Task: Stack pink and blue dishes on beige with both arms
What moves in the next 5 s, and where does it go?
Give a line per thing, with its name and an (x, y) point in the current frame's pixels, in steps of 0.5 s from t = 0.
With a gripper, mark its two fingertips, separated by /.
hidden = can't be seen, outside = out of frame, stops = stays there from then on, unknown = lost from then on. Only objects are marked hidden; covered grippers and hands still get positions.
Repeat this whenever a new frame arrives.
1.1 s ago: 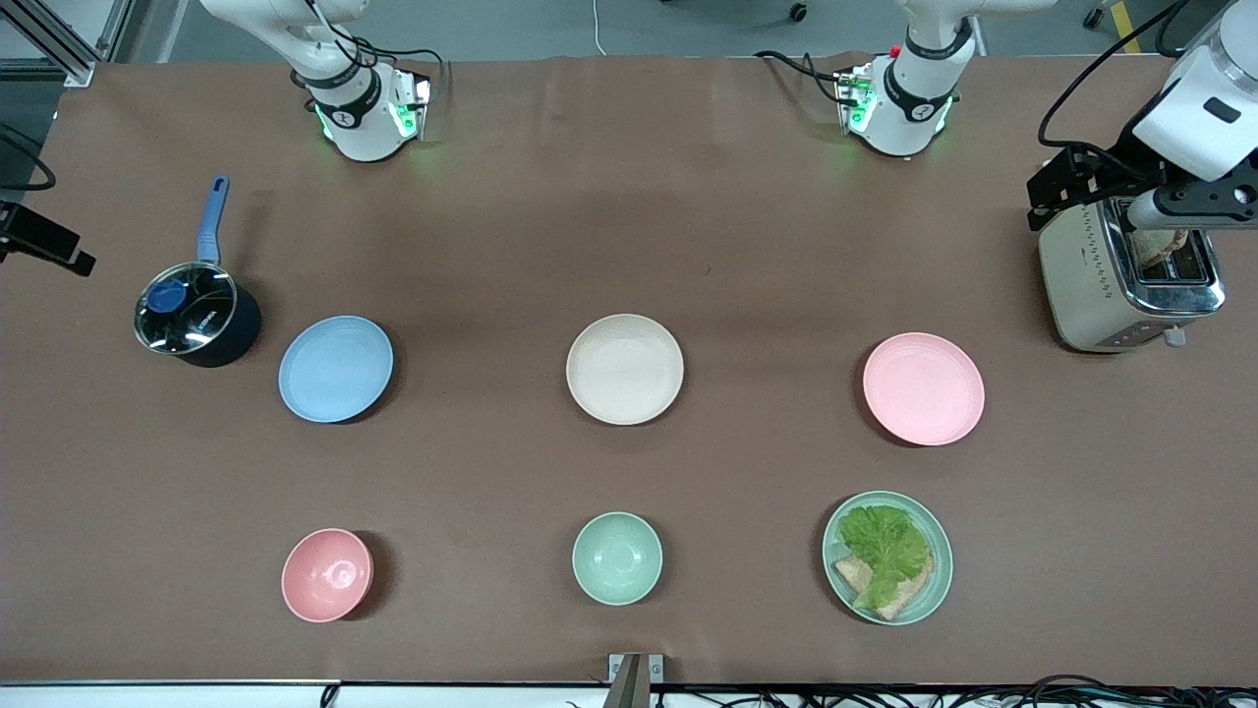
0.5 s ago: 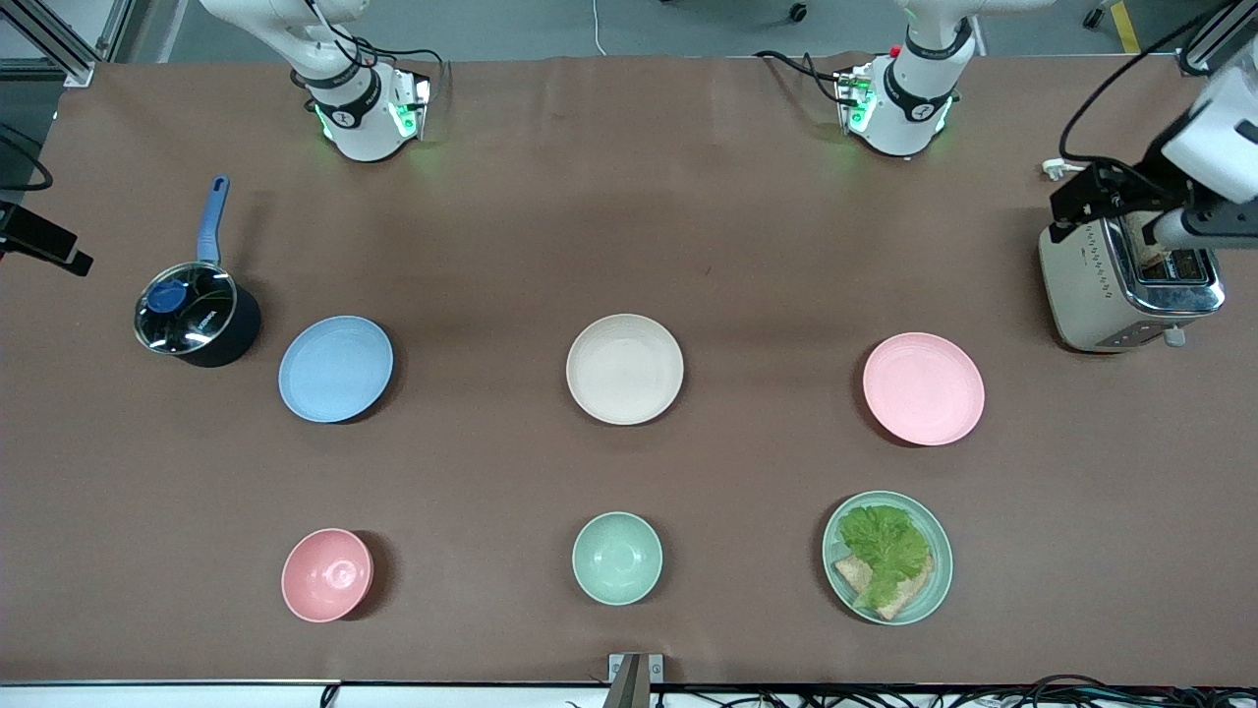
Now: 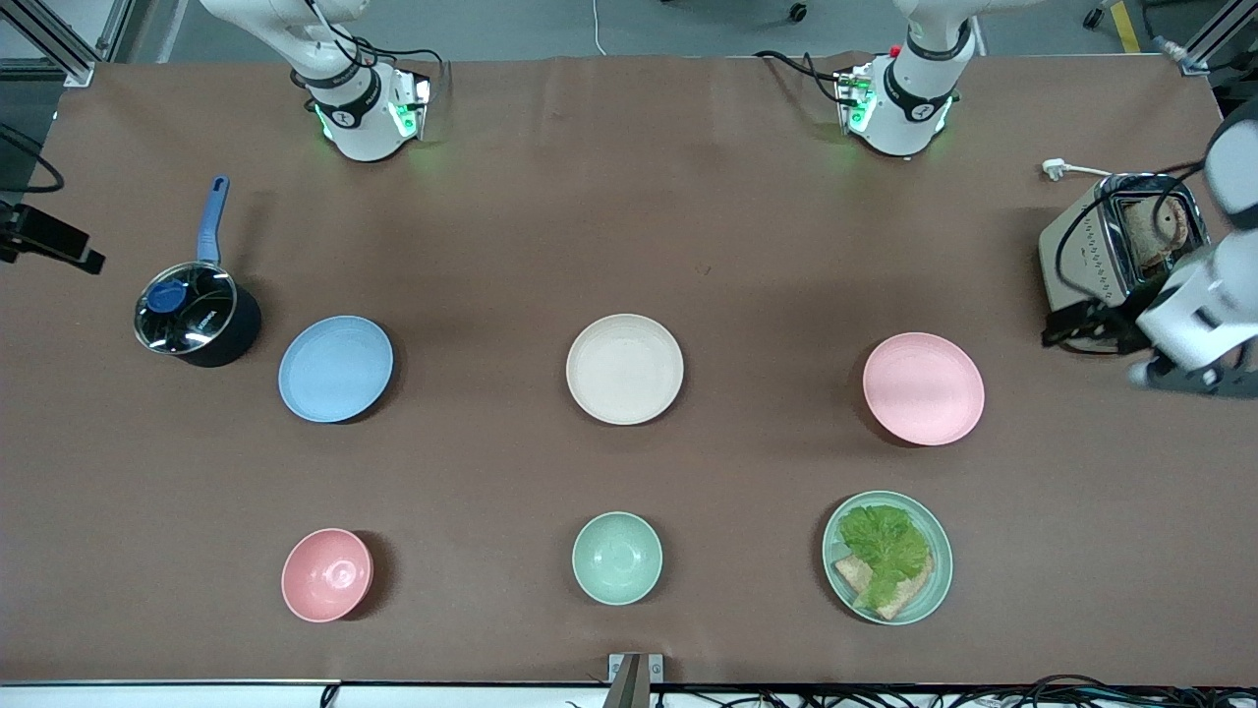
pink plate: (924, 387) (924, 387) (924, 387) (924, 387) (919, 392) (858, 377) (732, 359) (677, 358) (649, 364) (629, 368) (629, 368)
blue plate: (336, 368) (336, 368) (336, 368) (336, 368) (336, 368) (332, 369) (320, 371) (344, 386) (382, 407) (439, 410) (534, 377)
robot's left gripper: (1047, 340)/(1115, 348) (1001, 393)/(1054, 409) (978, 402)/(1010, 415) (971, 403)/(990, 411) (975, 410)/(977, 411) (926, 392)/(929, 393) (790, 363)/(793, 363) (710, 354)/(713, 354) (697, 361)/(700, 361) (683, 370)/(710, 370) (762, 398)/(825, 393)
robot's right gripper: (22, 256)/(99, 266) (155, 355)/(208, 350) (229, 398)/(265, 379) (255, 398)/(286, 380) (280, 390)/(300, 380) (293, 382)/(302, 377) (288, 381)/(290, 380) (215, 385)/(217, 384) (277, 402)/(279, 402) (386, 407)/(389, 407) (484, 371)/(487, 370)

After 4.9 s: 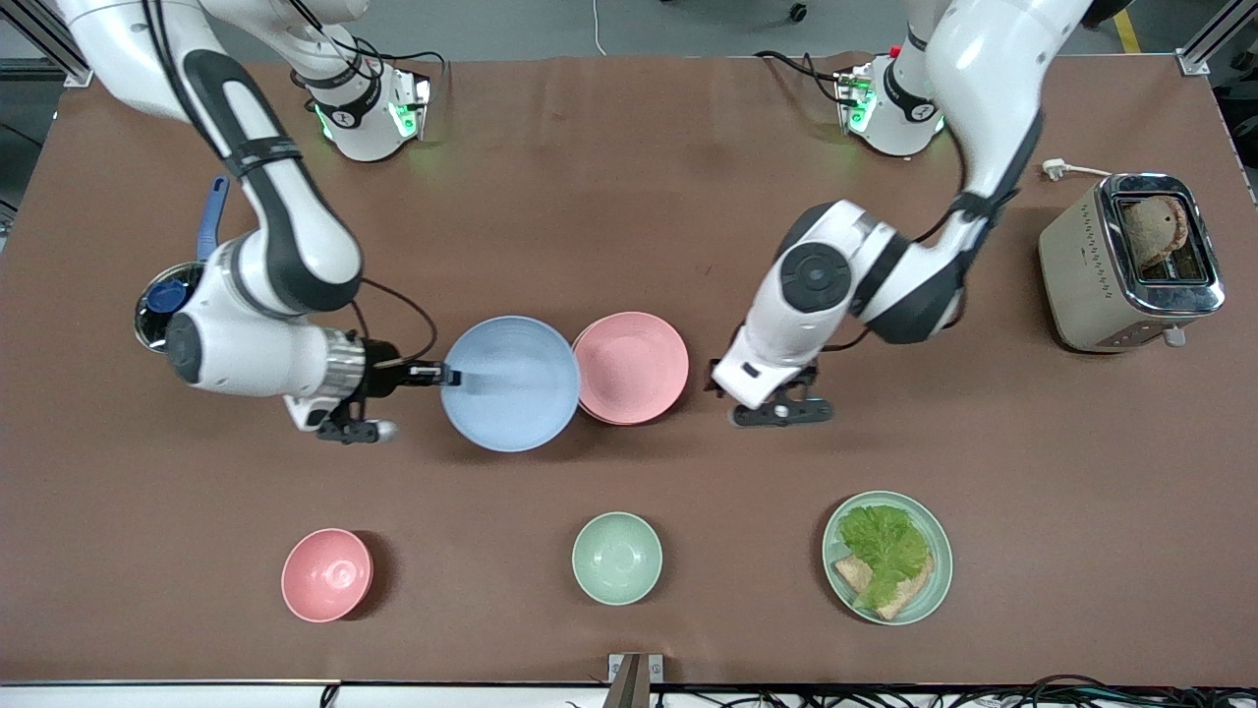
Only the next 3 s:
blue plate: (511, 384) (589, 362) (611, 363) (624, 365) stops
robot's left gripper: (724, 391)/(780, 388) (886, 388)/(963, 382) (980, 303)/(1071, 298) (1060, 235)/(1152, 235) (1050, 223)/(1142, 223) stops
robot's right gripper: (457, 378)/(460, 378) (535, 358)/(538, 358) (563, 357)/(566, 357) (568, 355)/(575, 354) (542, 369)/(570, 368) (359, 408)/(405, 414) (159, 379)/(215, 396)

